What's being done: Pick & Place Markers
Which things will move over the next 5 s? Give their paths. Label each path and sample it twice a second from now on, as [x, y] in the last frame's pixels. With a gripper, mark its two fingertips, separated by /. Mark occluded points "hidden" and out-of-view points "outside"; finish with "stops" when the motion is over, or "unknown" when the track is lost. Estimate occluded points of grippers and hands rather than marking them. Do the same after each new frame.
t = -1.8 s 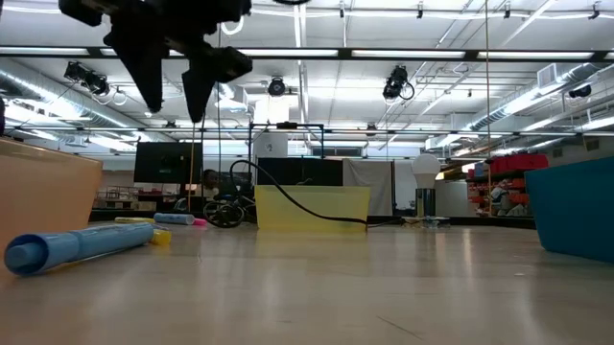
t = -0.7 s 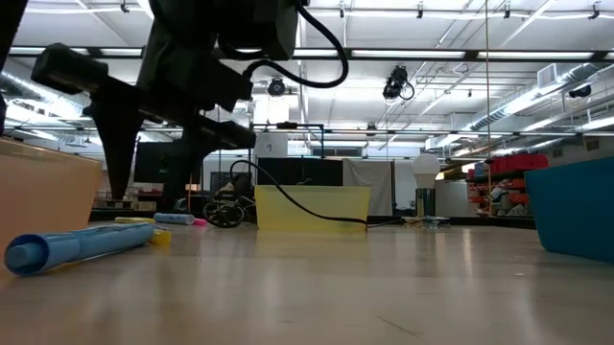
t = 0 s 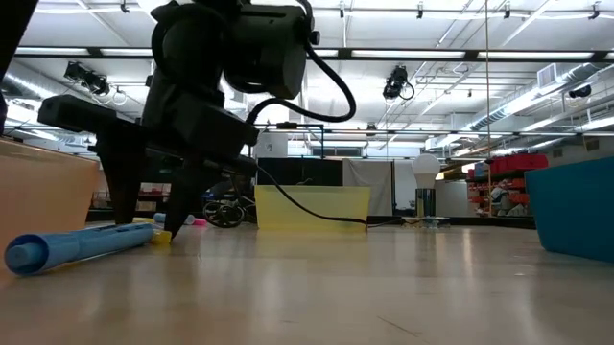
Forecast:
yellow marker: [136, 236] [142, 235] [161, 227] [211, 167] [245, 87] [264, 42] [279, 7] hidden hidden hidden hidden
robot's left gripper: [165, 237]/[121, 234] [161, 238]/[140, 237] [182, 228]/[170, 228] [228, 164]/[221, 162] [267, 83]/[263, 76] [321, 9]/[319, 1] outside outside outside outside outside

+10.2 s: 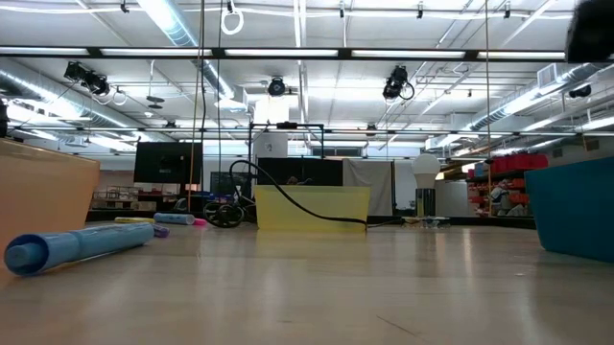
robot's left gripper: outside outside outside outside outside outside outside [219, 39]/[231, 31] [169, 57]/[188, 56] [163, 64]/[183, 64] [162, 88]/[182, 90]

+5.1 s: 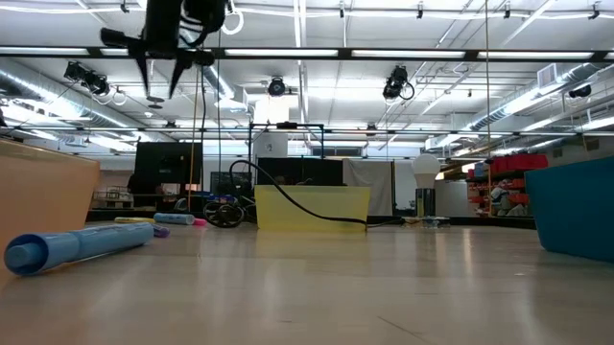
yellow marker: [135, 220] [135, 220] [135, 220] [136, 221] [138, 222] [140, 222] [142, 203] [157, 177] [177, 151] [235, 50] hidden
robot's left gripper: [147, 94]/[168, 98] [121, 142]/[144, 147] [125, 190]/[148, 191] [119, 210]/[142, 209] [124, 225]/[141, 224] [128, 225]/[133, 225] [141, 204]/[145, 204] [157, 180]/[161, 178] [179, 152]/[182, 150] [239, 51]/[240, 48] outside

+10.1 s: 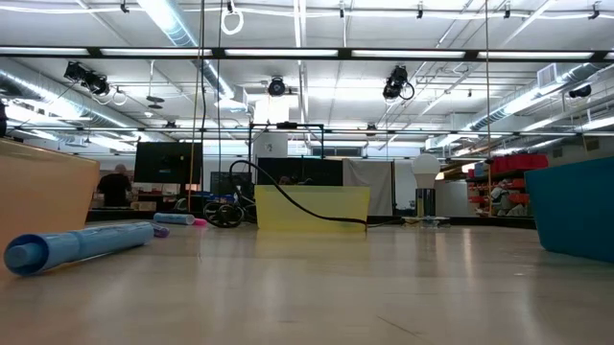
robot's right gripper: outside outside outside outside outside outside/[568, 53] outside outside outside/[546, 11] outside/[542, 33] outside/[504, 20]

